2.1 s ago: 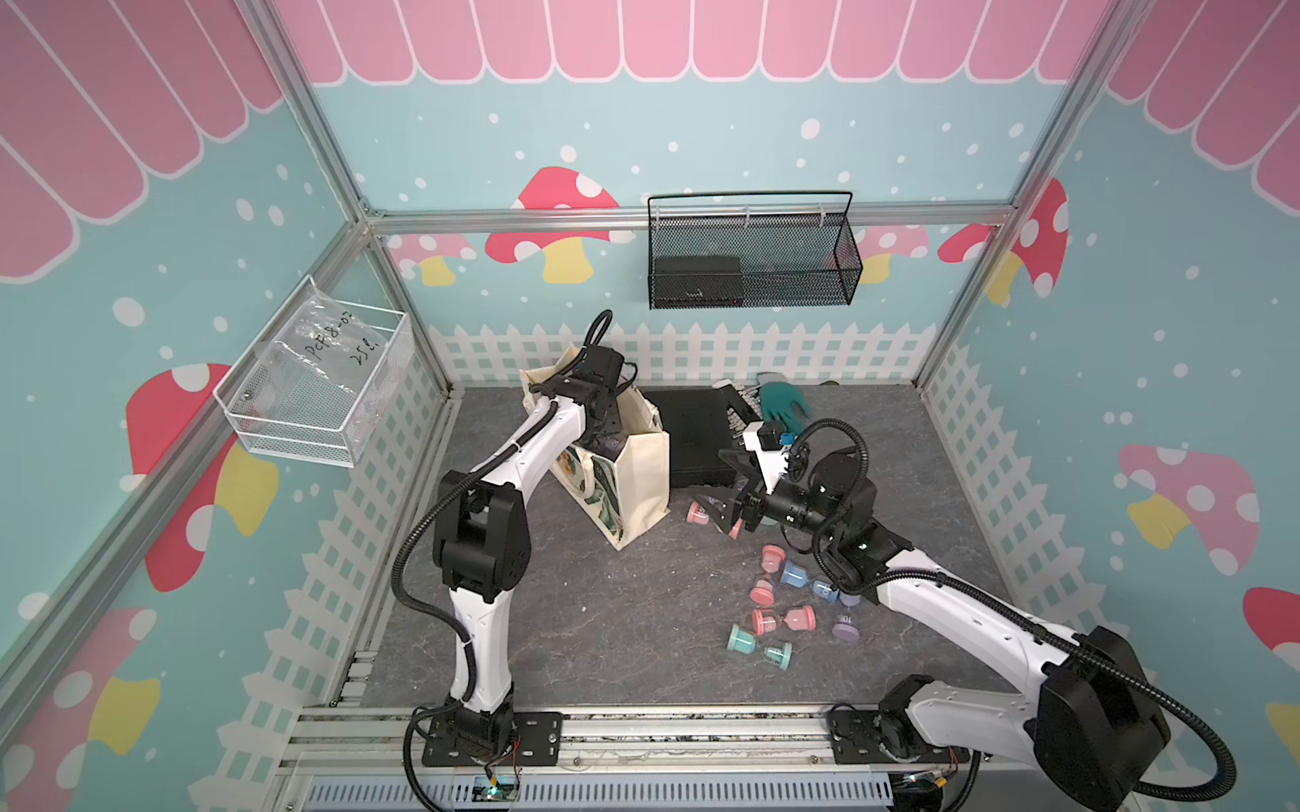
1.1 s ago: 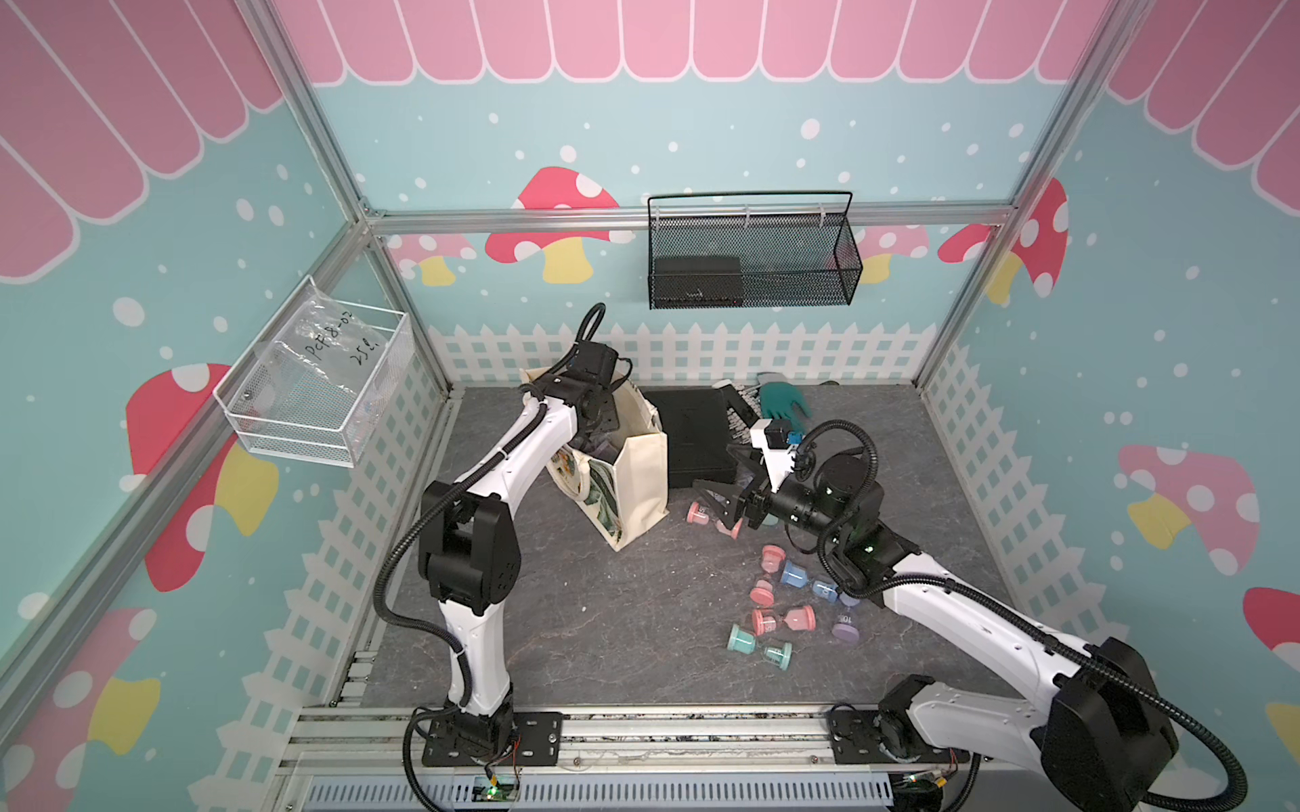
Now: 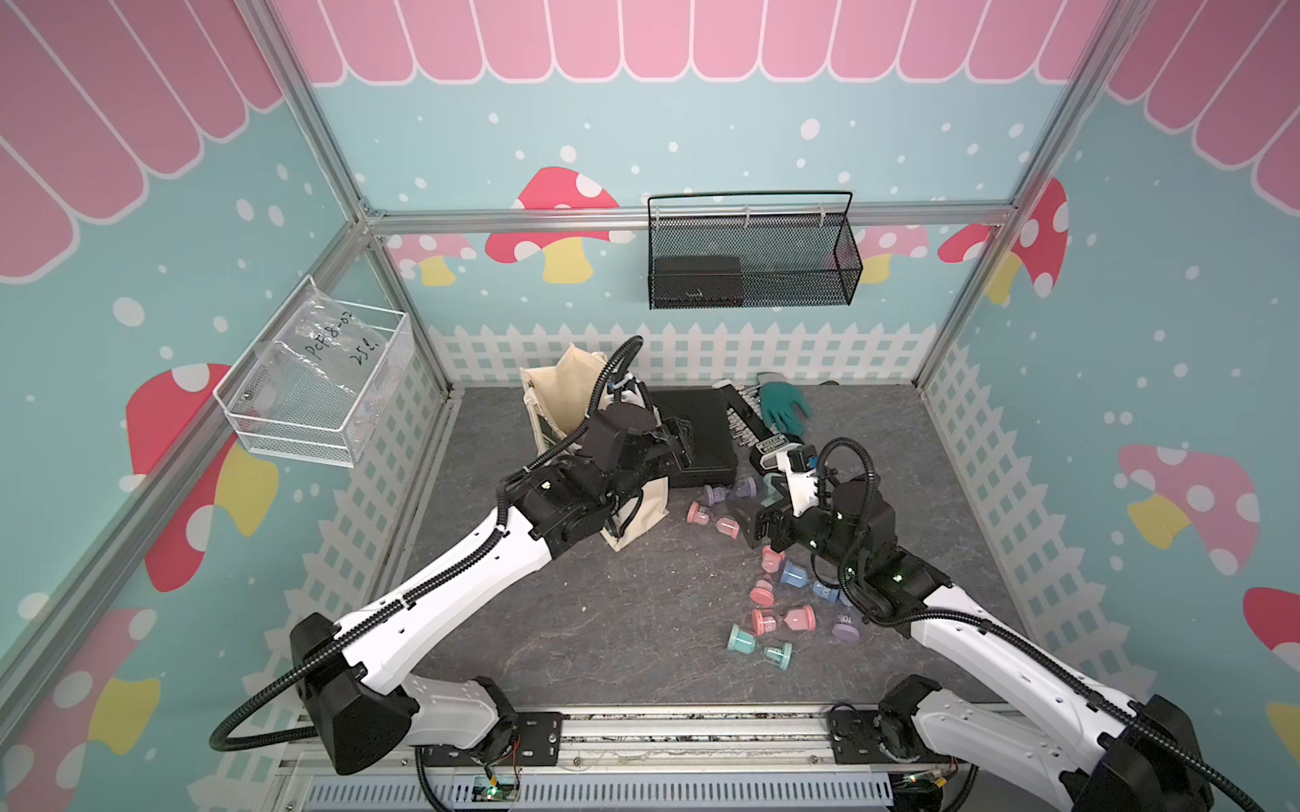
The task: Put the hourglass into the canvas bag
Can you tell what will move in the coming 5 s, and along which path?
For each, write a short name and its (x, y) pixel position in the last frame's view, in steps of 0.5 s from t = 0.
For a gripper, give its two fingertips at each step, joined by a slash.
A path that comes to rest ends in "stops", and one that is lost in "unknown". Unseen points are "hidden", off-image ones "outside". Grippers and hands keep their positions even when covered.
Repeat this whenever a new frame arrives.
pink hourglass: (713, 520) (713, 520) (713, 520) (714, 520) (717, 522) (717, 522) (718, 520) (719, 518) (714, 500) (707, 473) (664, 439)
robot's left gripper: (654, 439)/(691, 428) (689, 491)/(723, 477) (699, 514)/(731, 498) (688, 525)/(718, 509) (682, 526)/(710, 510) (688, 524)/(709, 511) (689, 523)/(709, 511) (690, 518)/(711, 506) (694, 490)/(718, 480) (685, 452)/(713, 447) (618, 401)/(649, 399)
robot's right gripper: (728, 503)/(771, 482) (750, 527)/(796, 515) (755, 530)/(801, 521) (760, 528)/(805, 521) (761, 528)/(805, 522) (762, 529)/(806, 523) (763, 529)/(807, 523) (762, 526)/(806, 520) (765, 521)/(808, 512) (755, 503)/(794, 487) (720, 494)/(752, 467)

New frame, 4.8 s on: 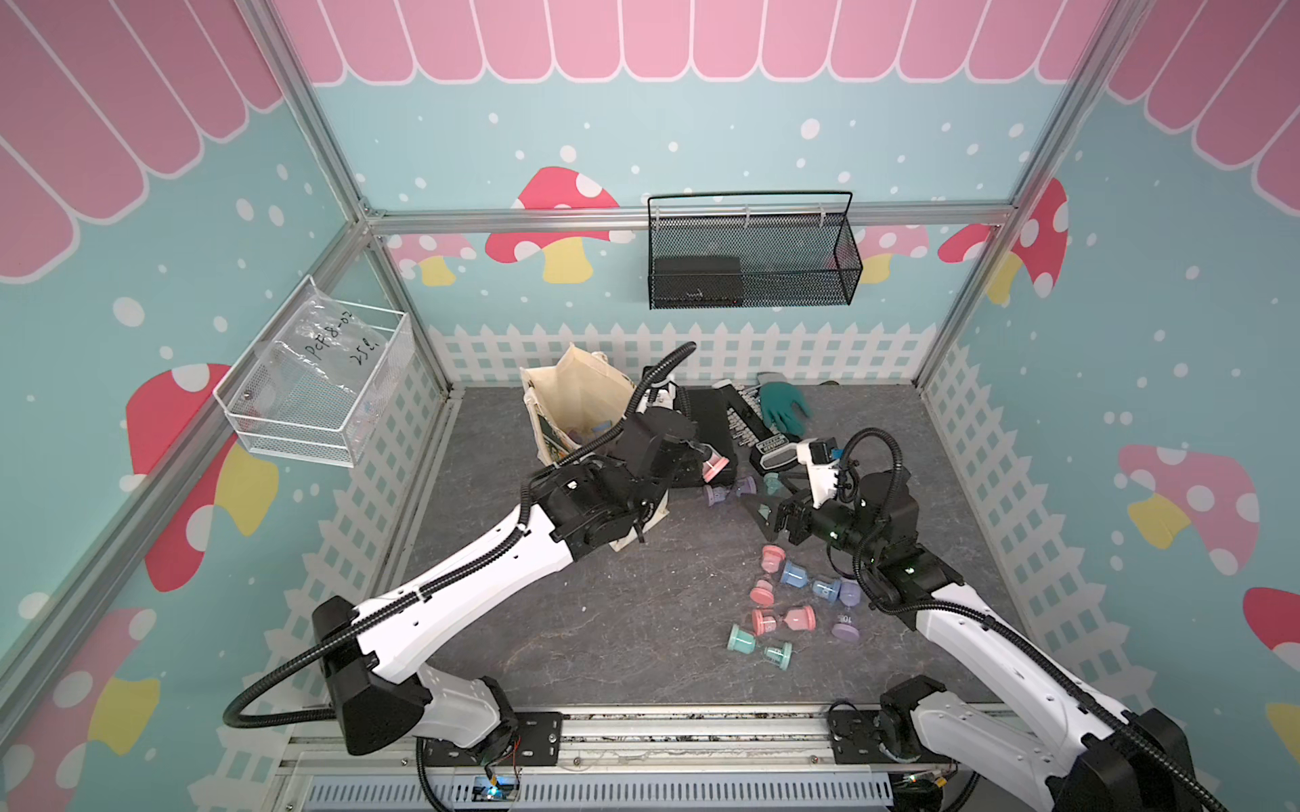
pink hourglass: (703, 459) (620, 416) (601, 404) (603, 429) (603, 441) (603, 445) (603, 447) hidden hidden (603, 447) (603, 447)
robot's left gripper: (664, 429)/(694, 427) (579, 383)/(610, 379) (570, 381)/(596, 377) (576, 411)/(599, 408) (577, 420)/(601, 418) (572, 418)/(604, 416) (569, 390)/(607, 386) (608, 367)/(652, 370) (687, 413)/(725, 435) (724, 449)/(753, 474) (722, 473)/(748, 496)
robot's right gripper: (742, 496)/(777, 477) (689, 496)/(718, 461) (672, 487)/(700, 448) (672, 485)/(700, 447) (679, 483)/(711, 446) (685, 477)/(719, 440) (699, 474)/(740, 444) (739, 465)/(784, 449) (765, 494)/(810, 486) (769, 514)/(814, 509) (770, 520)/(814, 516)

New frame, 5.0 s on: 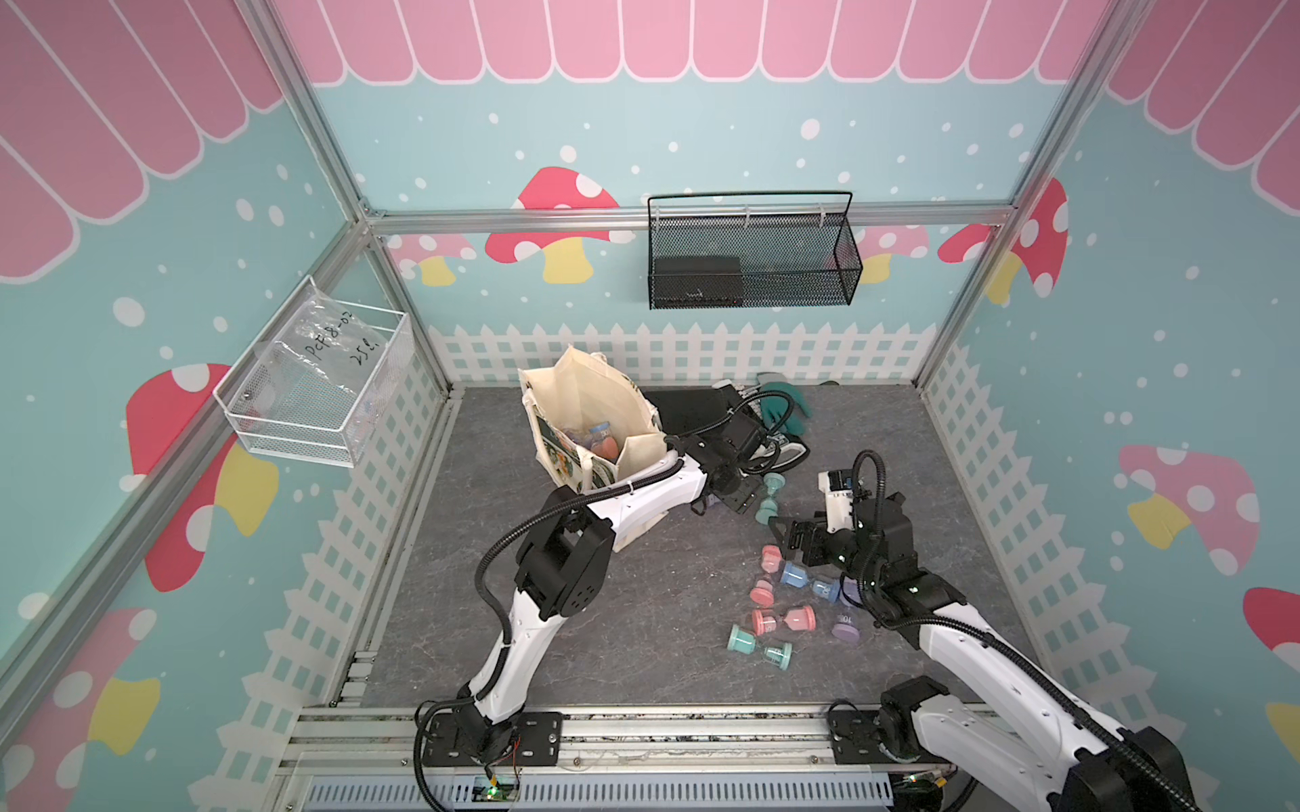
purple hourglass: (729, 491) (729, 491) (735, 493) (737, 493) (732, 495) (733, 487) (735, 461) (718, 425) (664, 397) hidden hidden
robot's left gripper: (722, 473)/(748, 496) (713, 478)/(739, 500) (710, 495)/(734, 514) (718, 499)/(736, 512) (714, 504)/(731, 516) (714, 499)/(731, 508) (717, 474)/(736, 481) (706, 440)/(727, 443) (649, 419)/(672, 418) (596, 413)/(618, 406) (588, 405)/(607, 397)
robot's right gripper: (770, 520)/(814, 516) (770, 518)/(813, 514) (770, 518)/(813, 515) (771, 517)/(813, 514) (771, 516)/(814, 514) (773, 513)/(816, 508) (770, 509)/(811, 498) (764, 494)/(799, 473) (741, 484)/(771, 454) (703, 485)/(730, 447) (695, 483)/(722, 445)

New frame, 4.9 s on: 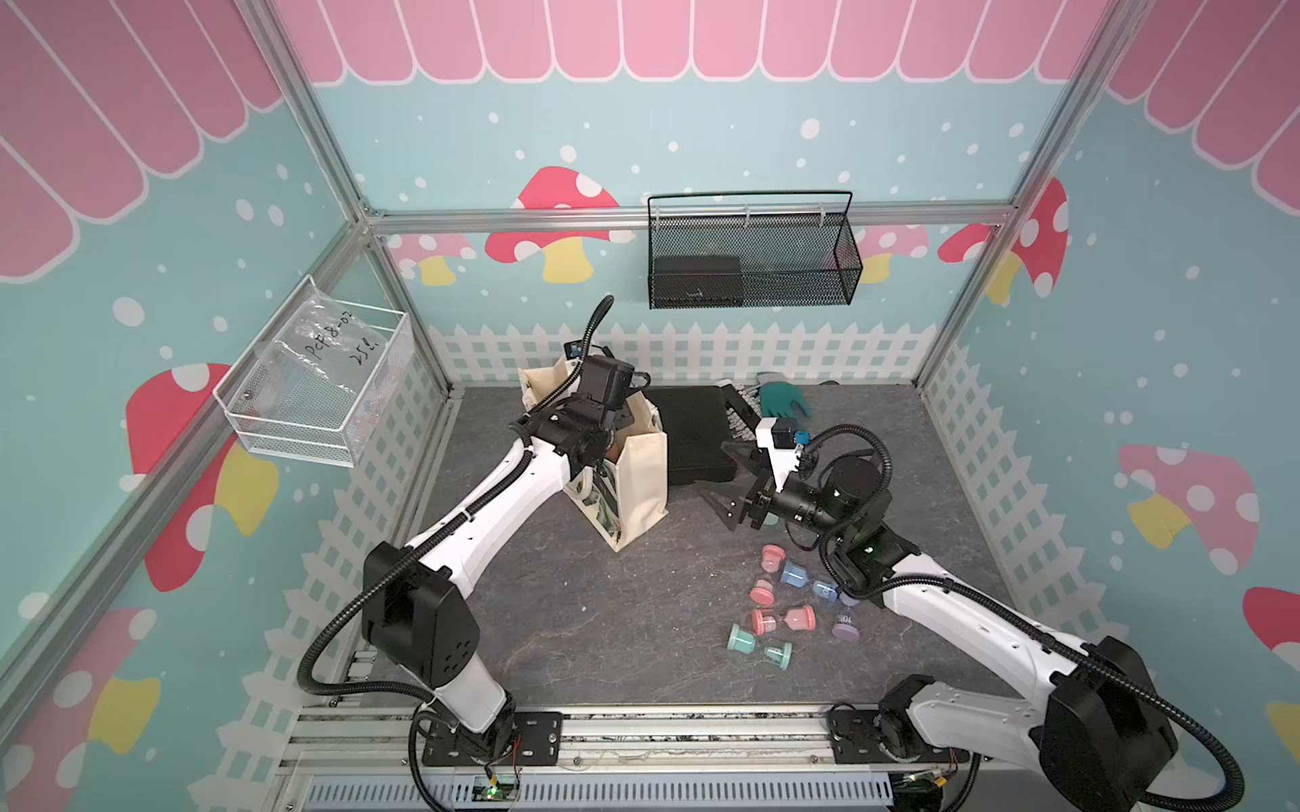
robot's left gripper: (589, 407)/(609, 398) (580, 411)/(599, 403) (583, 432)/(601, 426) (584, 435)/(605, 427) (580, 424)/(607, 413) (587, 402)/(619, 390) (648, 415)/(684, 413) (708, 460)/(743, 465) (734, 505)/(768, 510) (748, 505)/(780, 510) (746, 498)/(775, 504)
robot's right gripper: (696, 483)/(722, 446) (694, 482)/(722, 445) (695, 479)/(723, 443) (696, 475)/(726, 442) (698, 473)/(730, 443) (714, 464)/(754, 440) (748, 465)/(792, 452) (786, 485)/(835, 488) (799, 511)/(847, 522) (796, 523)/(843, 534) (794, 526)/(840, 537)

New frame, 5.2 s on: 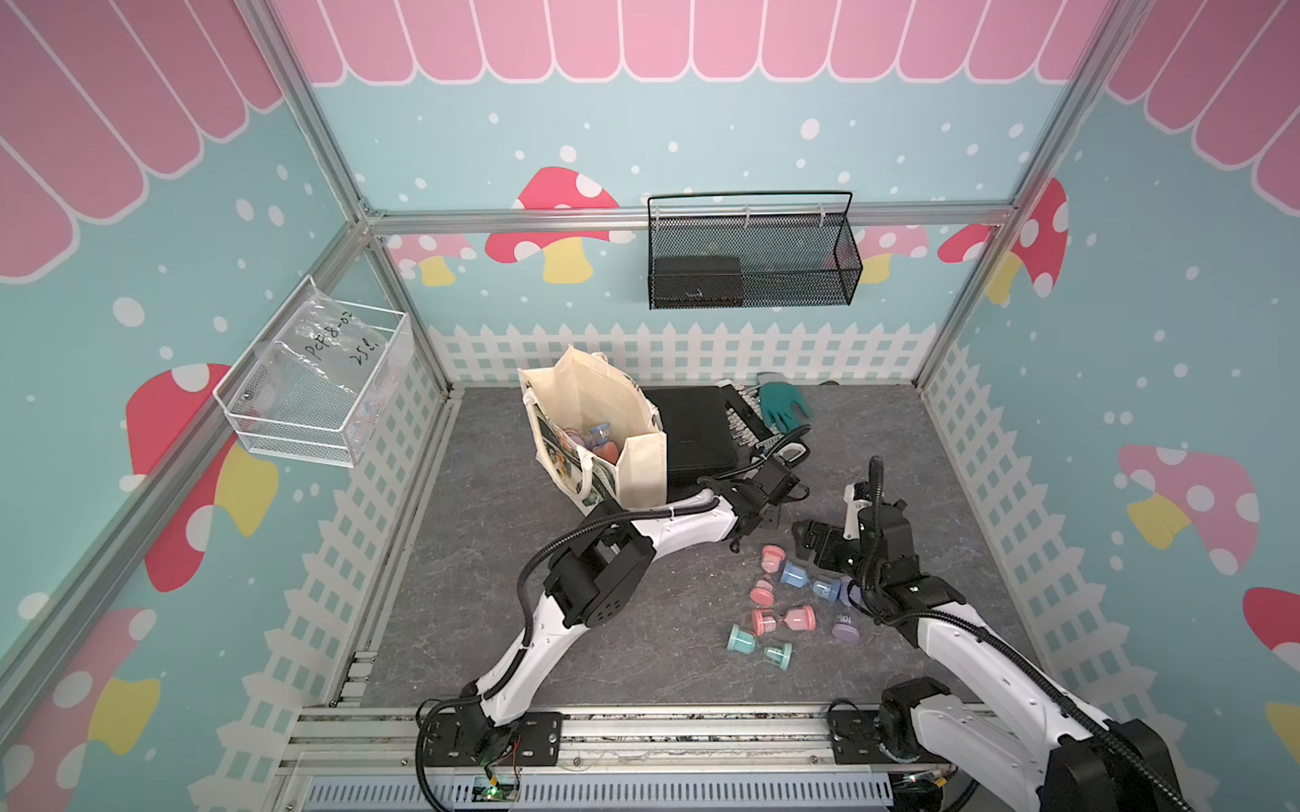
teal hourglass: hidden hidden hidden (768, 479) (760, 451) (706, 415) hidden hidden hidden hidden hidden
robot's left gripper: (744, 500)/(771, 505) (745, 503)/(767, 508) (743, 507)/(762, 512) (746, 501)/(766, 505) (741, 479)/(763, 483) (692, 444)/(716, 445) (619, 422)/(644, 418) (592, 406)/(615, 401) (591, 418)/(612, 413) stops
robot's right gripper: (794, 526)/(839, 538) (794, 526)/(839, 538) (792, 525)/(836, 537) (783, 529)/(825, 536) (772, 516)/(810, 511) (746, 503)/(780, 487) (702, 485)/(732, 459) (673, 467)/(702, 435) stops

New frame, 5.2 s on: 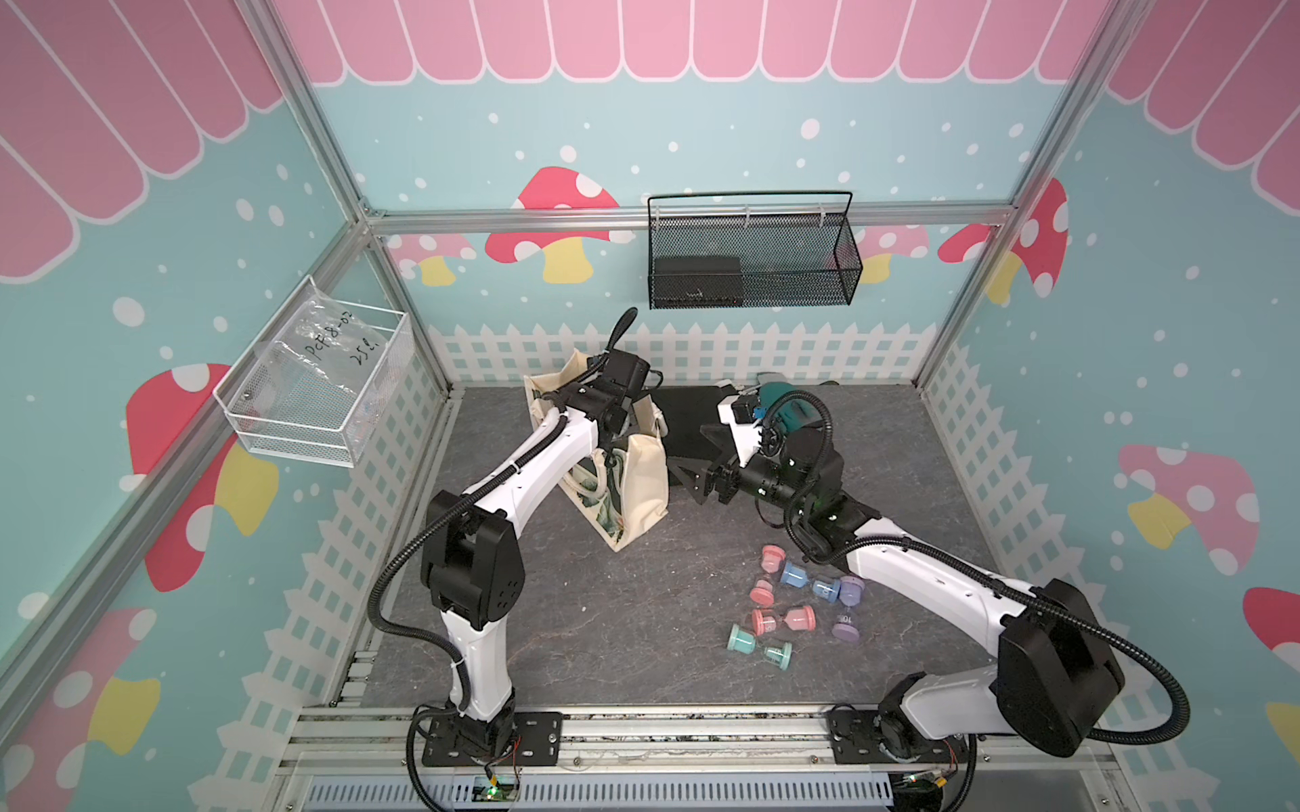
robot's left gripper: (591, 427)/(617, 420) (586, 419)/(617, 411) (593, 394)/(627, 387) (628, 424)/(663, 425) (683, 492)/(717, 501) (726, 552)/(759, 564) (744, 574)/(777, 586) (740, 582)/(769, 593) (737, 579)/(762, 588) (740, 577)/(760, 585) (731, 575)/(750, 582)
robot's right gripper: (668, 460)/(701, 429) (678, 456)/(715, 427) (693, 452)/(733, 427) (719, 475)/(764, 455) (741, 524)/(787, 513) (771, 549)/(822, 551) (787, 569)/(840, 581) stops

